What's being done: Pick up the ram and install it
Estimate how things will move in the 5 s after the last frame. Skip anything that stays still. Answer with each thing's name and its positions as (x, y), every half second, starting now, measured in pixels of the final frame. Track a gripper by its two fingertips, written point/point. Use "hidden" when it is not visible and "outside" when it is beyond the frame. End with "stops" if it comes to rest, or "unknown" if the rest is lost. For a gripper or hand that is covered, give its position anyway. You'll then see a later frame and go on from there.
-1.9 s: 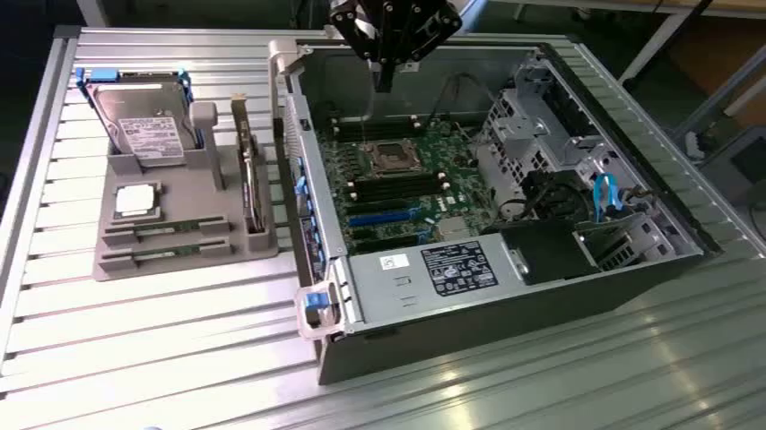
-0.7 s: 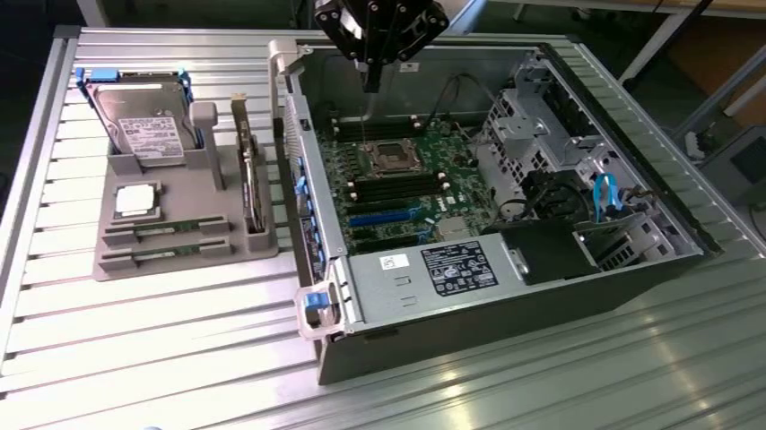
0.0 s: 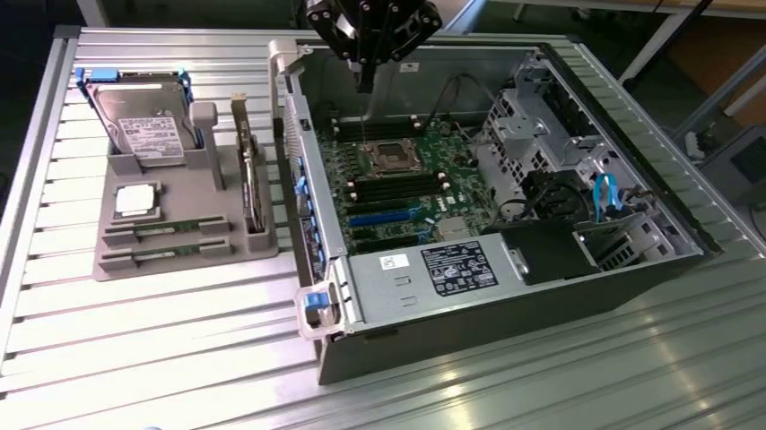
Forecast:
gripper: (335, 97)/(335, 97) (329, 97)/(329, 97) (321, 97)/(321, 97) (313, 98)/(313, 98) (303, 98)/(303, 98) (295, 98)/(295, 98) (286, 99)/(286, 99) (272, 99)/(272, 99) (261, 100)/(261, 100) (250, 100)/(250, 100) (239, 101)/(239, 101)

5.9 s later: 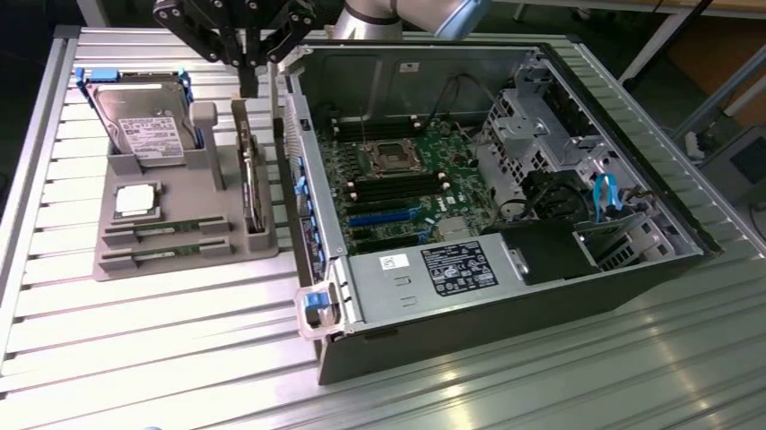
gripper: (218, 102)/(218, 102) (204, 102)/(204, 102) (193, 103)/(193, 103) (188, 103)/(188, 103) (183, 104)/(183, 104) (174, 104)/(174, 104) (164, 105)/(164, 105) (150, 105)/(150, 105) (140, 105)/(140, 105) (140, 110)/(140, 110) (140, 115)/(140, 115)

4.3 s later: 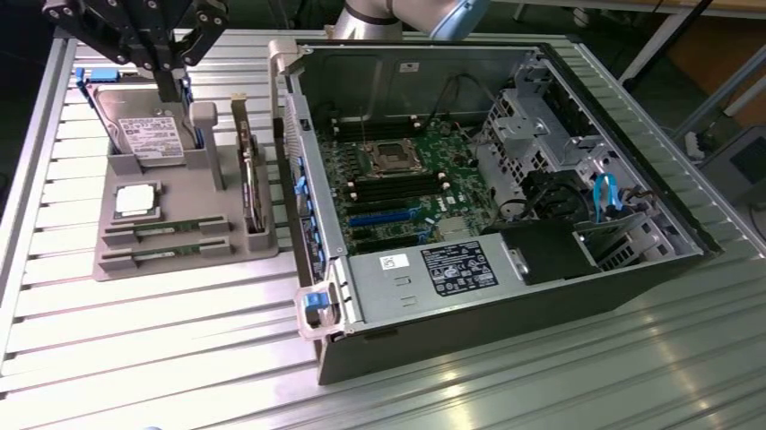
gripper: (140, 107)/(140, 107) (140, 113)/(140, 113) (139, 117)/(139, 117) (139, 120)/(139, 120) (139, 123)/(139, 123) (139, 128)/(139, 128) stops

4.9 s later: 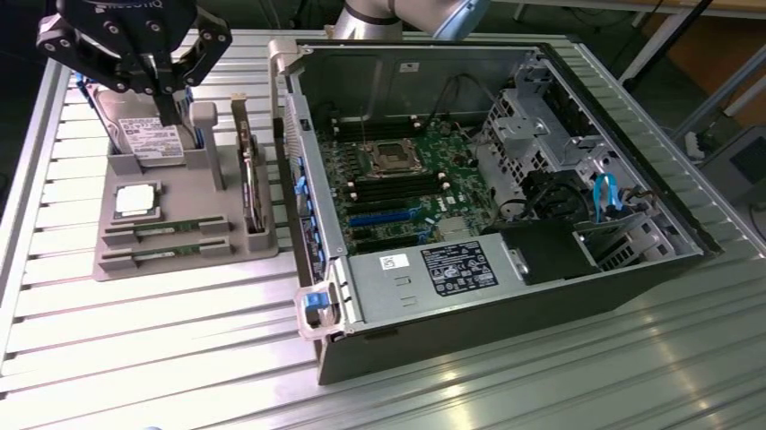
gripper: (137, 129)/(137, 129) (137, 131)/(137, 131) (137, 133)/(137, 133) (137, 135)/(137, 135) (136, 137)/(136, 137) (136, 139)/(136, 139) (136, 142)/(136, 142) (137, 145)/(137, 145) stops

